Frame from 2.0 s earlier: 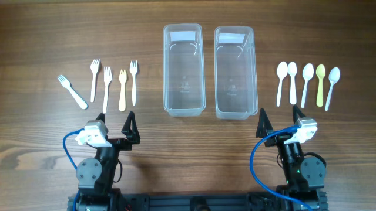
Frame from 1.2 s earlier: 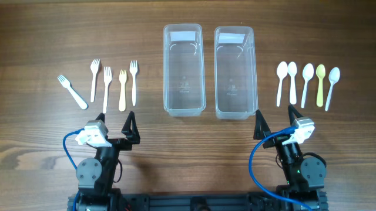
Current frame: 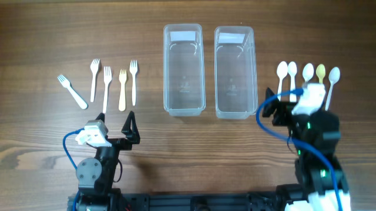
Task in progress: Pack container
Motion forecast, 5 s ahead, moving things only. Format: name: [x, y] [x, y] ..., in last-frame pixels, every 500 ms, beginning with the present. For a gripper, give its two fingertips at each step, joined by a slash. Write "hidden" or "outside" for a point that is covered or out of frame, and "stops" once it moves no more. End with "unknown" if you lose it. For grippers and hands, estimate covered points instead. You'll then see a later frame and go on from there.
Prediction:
white plastic spoon: [281, 83] [281, 83] [281, 83] [281, 83] [281, 83] [280, 83] [281, 82] [284, 75] [269, 57] [243, 55] [242, 67]
robot's right gripper: [268, 88]/[300, 89] [260, 71]/[289, 71] [282, 82]/[312, 88] [279, 78]/[305, 82] [278, 83]/[296, 87] [277, 81]/[291, 84] [275, 82]/[284, 84] [283, 81]/[284, 81] [285, 39]/[286, 40] [240, 50]/[241, 50] [224, 69]/[243, 68]

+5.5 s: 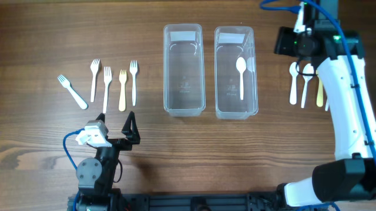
wide-handled white plastic spoon: [293, 83] [293, 83] [293, 83] [293, 83] [292, 83] [289, 63] [258, 53] [237, 65] [238, 76] stops
robot's right gripper: [279, 41]/[300, 44] [283, 66]/[300, 69] [285, 78]/[301, 81] [286, 82]/[301, 85] [291, 83]/[292, 83] [296, 60]/[298, 61] [246, 49]/[247, 49] [229, 70]/[238, 70] [250, 35]/[266, 36] [301, 63]/[314, 66] [306, 80]/[317, 83]

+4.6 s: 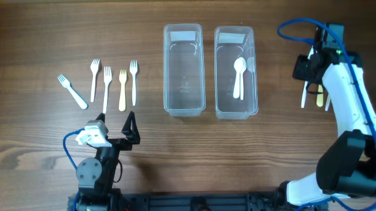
white plastic spoon: [306, 85] [306, 85] [306, 79] [306, 72] [288, 65] [243, 57] [229, 75] [227, 80] stops
robot's right gripper: [301, 72]/[313, 74] [305, 82]/[317, 85] [302, 83]/[310, 85] [303, 85]/[304, 85] [295, 39]/[295, 39] [236, 50]/[237, 49] [227, 63]/[242, 61] [304, 54]/[322, 57] [323, 78]/[337, 81] [318, 83]/[328, 85] [315, 83]/[326, 85]

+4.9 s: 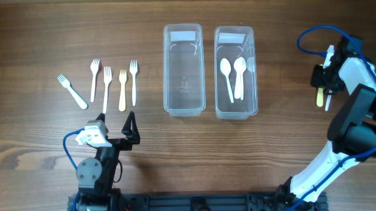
white plastic spoon: [227, 80] [227, 80] [227, 80] [226, 79] [223, 76] [220, 76] stops
yellow plastic spoon: [320, 85] [319, 85] [310, 68] [282, 50] [243, 67] [226, 76] stops
white plastic spoon: [331, 88] [331, 88] [331, 88] [331, 88] [331, 88] [331, 88] [331, 88] [331, 88] [331, 88] [328, 86] [286, 64]
robot's right gripper: [315, 83]/[326, 85] [315, 84]/[323, 86] [315, 78]/[316, 78] [263, 37]/[265, 37] [233, 54]/[236, 54] [245, 48]/[261, 48] [336, 70]/[353, 75] [330, 86]/[346, 92] [326, 85]/[336, 89] [330, 85]/[330, 85] [292, 43]/[292, 43]

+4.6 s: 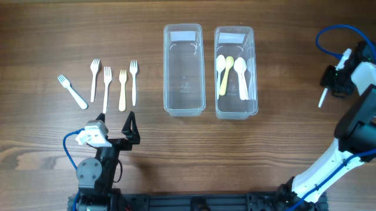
white plastic spoon: [327, 86] [275, 59] [241, 49] [234, 64] stops
robot's left gripper: [104, 114]/[131, 113] [104, 114]/[131, 113] [104, 114]/[131, 113] [104, 114]/[131, 113] [104, 114]/[131, 113] [104, 114]/[131, 113] [94, 115]/[122, 109] [88, 65]/[120, 56] [105, 73]/[128, 68] [109, 84]/[131, 82] [110, 88]/[131, 85]
robot's right gripper: [326, 83]/[327, 84] [277, 37]/[278, 37] [237, 44]/[238, 44] [233, 45]/[251, 44] [305, 30]/[335, 40] stops

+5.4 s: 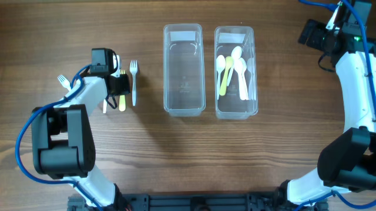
yellow plastic fork: [123, 90] [122, 90] [128, 45] [184, 54] [183, 69] [193, 78] stops
white plastic fork: [134, 83] [134, 83] [134, 83] [134, 83] [134, 83] [134, 83] [134, 83] [134, 83] [134, 80] [132, 69] [161, 49]
robot's left gripper: [118, 86]/[124, 85] [122, 84]/[122, 84] [130, 39]/[131, 39] [185, 49]/[185, 49] [180, 63]/[189, 62] [147, 37]/[164, 34] [121, 59]/[137, 53] [128, 76]/[140, 74] [134, 73]/[137, 73] [134, 67]/[134, 67] [156, 37]/[157, 37]

